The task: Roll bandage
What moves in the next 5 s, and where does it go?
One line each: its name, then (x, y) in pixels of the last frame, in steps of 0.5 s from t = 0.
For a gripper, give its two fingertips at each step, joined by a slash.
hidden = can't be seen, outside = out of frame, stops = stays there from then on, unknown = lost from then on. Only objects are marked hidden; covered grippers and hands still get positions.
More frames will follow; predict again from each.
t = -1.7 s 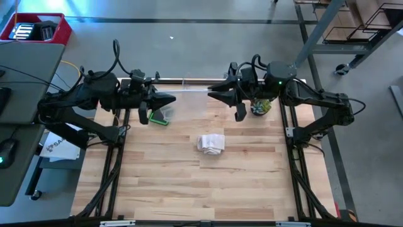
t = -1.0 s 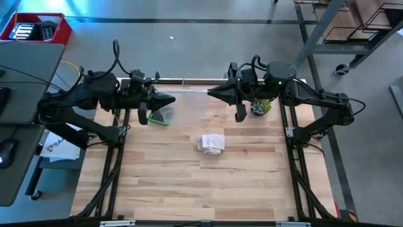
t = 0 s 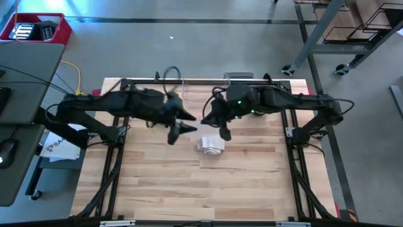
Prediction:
clear plastic zip bag: (201, 127) (199, 131) (199, 132) (200, 134) stops
robot's left gripper: (196, 119)/(197, 128) (200, 122)/(202, 132) (202, 124)/(203, 130) (202, 128)/(203, 133) (203, 128)/(204, 134) (203, 130)/(203, 132) (200, 131)/(200, 132) (201, 132)/(201, 133) (203, 130)/(203, 130) (204, 128)/(205, 129) (205, 127)/(205, 127)
robot's right gripper: (202, 123)/(202, 123) (203, 127)/(203, 127) (204, 127)/(204, 127) (204, 130)/(204, 130) (203, 130)/(203, 130) (203, 130)/(203, 130) (204, 128)/(204, 128) (205, 125)/(205, 125) (207, 132)/(206, 123) (205, 127)/(204, 123) (206, 129)/(205, 124)

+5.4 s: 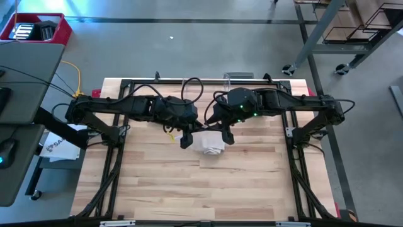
clear plastic zip bag: (200, 135) (200, 136) (200, 136) (201, 135) (198, 141) (182, 167) (181, 176) stops
robot's left gripper: (205, 128)/(205, 128) (204, 128)/(204, 129) (205, 128)/(205, 129) (201, 130)/(201, 131) (204, 127)/(204, 127) (184, 166)/(184, 166) (186, 161)/(186, 162) (193, 145)/(193, 151) (177, 164)/(177, 166) (176, 163)/(176, 163) (169, 153)/(169, 153)
robot's right gripper: (205, 129)/(205, 125) (204, 128)/(204, 127) (205, 129)/(205, 129) (207, 130)/(207, 130) (212, 118)/(212, 117) (230, 120)/(230, 120) (235, 141)/(235, 141) (235, 140)/(235, 140) (219, 143)/(219, 143) (204, 165)/(204, 165) (187, 163)/(187, 163)

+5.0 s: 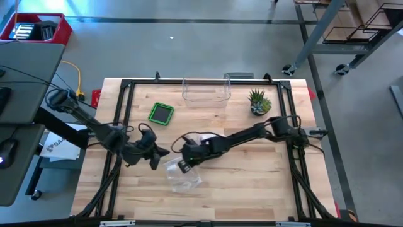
clear plastic zip bag: (183, 173) (191, 179) (199, 188) (204, 192) (204, 192) (204, 192) (204, 189) (204, 189) (204, 189) (204, 189) (201, 189)
robot's left gripper: (169, 153)/(169, 153) (168, 154)/(168, 154) (176, 168)/(176, 168) (194, 169)/(194, 169) (205, 177)/(205, 177) (202, 177)/(202, 177) (202, 175)/(202, 175) stops
robot's right gripper: (187, 163)/(187, 163) (201, 177)/(201, 177) (213, 184)/(213, 184) (216, 168)/(216, 168) (219, 172)/(219, 172) (214, 169)/(214, 169) (216, 171)/(216, 171) (216, 168)/(216, 168) (216, 168)/(216, 168) (216, 167)/(216, 167) (214, 171)/(214, 171)

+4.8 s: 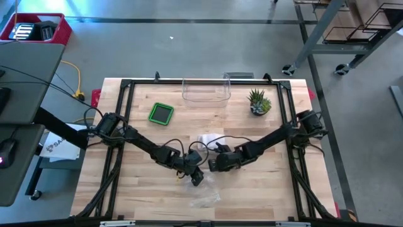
robot's left gripper: (203, 173)/(203, 173) (203, 173)/(203, 173) (209, 168)/(209, 168) (192, 178)/(192, 178) (196, 180)/(196, 180) (198, 178)/(198, 178) (198, 178)/(198, 178) (198, 178)/(198, 178) (198, 178)/(198, 178) (198, 178)/(198, 178) (196, 181)/(197, 182)

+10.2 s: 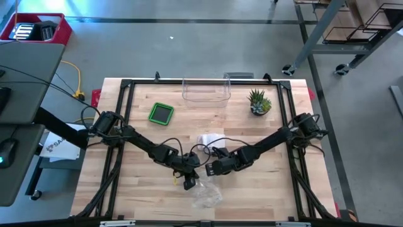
clear plastic zip bag: (205, 190) (202, 190) (202, 190) (201, 191) (201, 191) (203, 192) (204, 194) (200, 193) (195, 185) stops
robot's left gripper: (197, 177)/(197, 177) (196, 177)/(196, 178) (197, 174)/(198, 178) (203, 164)/(205, 169) (208, 165)/(210, 170) (210, 167)/(211, 172) (209, 167)/(208, 173) (193, 168)/(192, 172) (197, 164)/(198, 168) (201, 165)/(201, 169) (198, 174)/(198, 174)
robot's right gripper: (214, 171)/(214, 171) (216, 171)/(216, 171) (216, 171)/(216, 171) (216, 173)/(216, 173) (215, 172)/(215, 172) (216, 172)/(216, 172) (215, 176)/(215, 176) (212, 171)/(212, 171) (207, 165)/(208, 165) stops

